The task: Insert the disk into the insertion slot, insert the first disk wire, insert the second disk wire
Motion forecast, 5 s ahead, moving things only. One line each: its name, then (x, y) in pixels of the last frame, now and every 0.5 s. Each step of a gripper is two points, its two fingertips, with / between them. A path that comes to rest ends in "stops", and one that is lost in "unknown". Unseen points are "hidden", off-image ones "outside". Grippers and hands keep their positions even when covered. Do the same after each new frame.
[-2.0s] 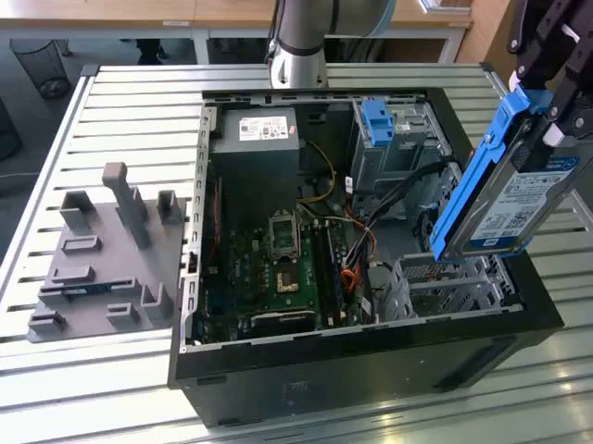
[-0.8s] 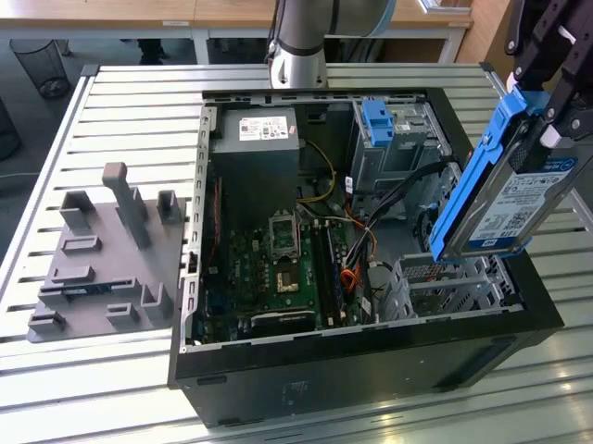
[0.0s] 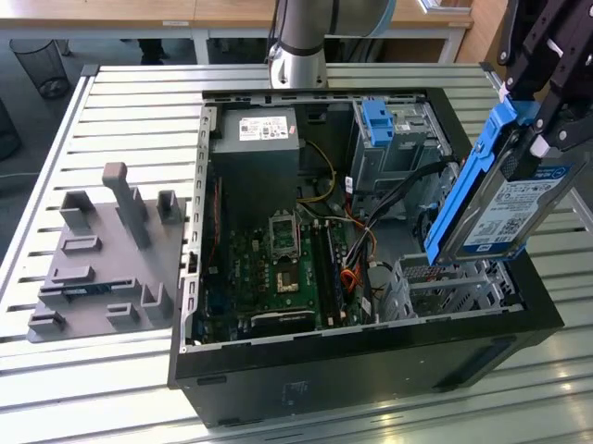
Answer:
hard disk in blue caddy: (510, 194) (503, 200) (496, 205) (490, 208) (485, 209) (480, 210) (478, 213) (476, 216) (475, 217) stops
black robot gripper: (516, 176)/(511, 165) (507, 183)/(502, 172) (499, 188)/(495, 177) (493, 192)/(489, 181) (486, 194)/(482, 183) (480, 196)/(476, 185) (477, 199)/(473, 188) (474, 203)/(470, 191) (472, 205)/(468, 194) (470, 207)/(466, 196) (469, 209)/(464, 198)

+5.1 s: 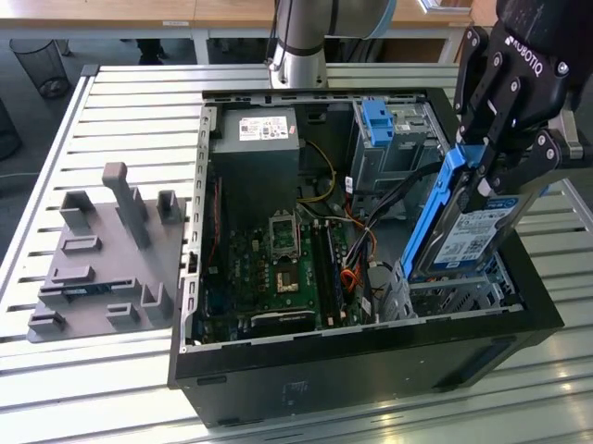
hard disk in blue caddy: (472, 221) (470, 224) (468, 227) (466, 230) (465, 233) (463, 235) (462, 237) (461, 239) (460, 241) stops
black robot gripper: (469, 209)/(464, 198) (467, 213)/(462, 202) (465, 217)/(460, 206) (463, 220)/(459, 209) (461, 223)/(457, 212) (460, 226)/(455, 215) (458, 229)/(454, 218) (457, 231)/(453, 219) (456, 232)/(452, 221) stops

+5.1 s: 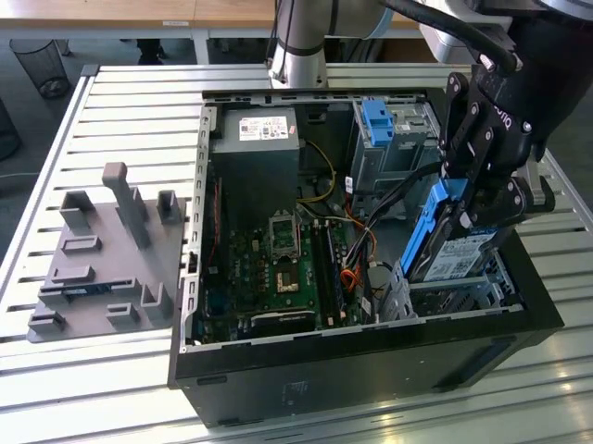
hard disk in blue caddy: (458, 245) (457, 247) (455, 249) (454, 250) (453, 252) (453, 253) (451, 255) (451, 257) (450, 258) stops
black robot gripper: (454, 237)/(449, 226) (453, 239)/(449, 228) (452, 241)/(448, 230) (451, 243)/(447, 232) (450, 244)/(446, 233) (449, 246)/(445, 235) (448, 248)/(444, 237) (446, 249)/(443, 239) (445, 251)/(442, 241) stops

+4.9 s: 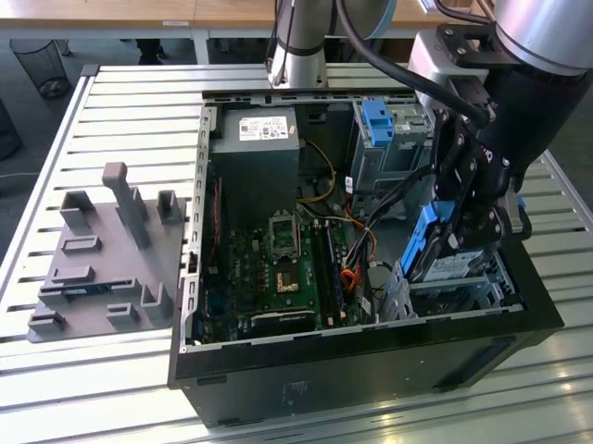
hard disk in blue caddy: (448, 261) (447, 262) (446, 263) (445, 265) (444, 266) (443, 267) (443, 269) (442, 270) stops
black robot gripper: (444, 253)/(440, 243) (443, 255)/(439, 245) (442, 257)/(438, 247) (441, 258)/(437, 248) (440, 260)/(437, 250) (440, 262)/(436, 252) (439, 263)/(435, 253) (438, 265)/(435, 254) (437, 266)/(434, 256) stops

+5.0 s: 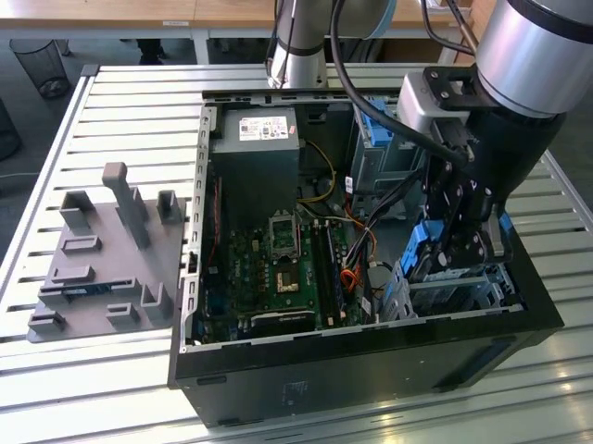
hard disk in blue caddy: (439, 274) (435, 281) (431, 289) (429, 293) stops
black robot gripper: (435, 269)/(432, 258) (435, 270)/(430, 256) (434, 271)/(428, 255) (433, 269)/(427, 255) (432, 265)/(428, 258) (432, 264)/(428, 258) (432, 264)/(428, 257) (432, 263)/(429, 257) (434, 263)/(430, 256) (439, 262)/(435, 256) (443, 259)/(439, 254)

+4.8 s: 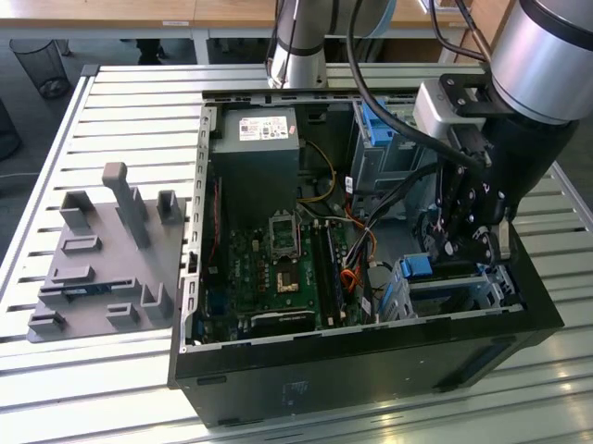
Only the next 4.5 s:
black robot gripper: (442, 261)/(438, 255) (444, 257)/(440, 252) (445, 254)/(441, 248) (447, 250)/(443, 244) (448, 247)/(444, 241) (450, 244)/(446, 239) (452, 242)/(448, 236) (452, 239)/(448, 233) stops

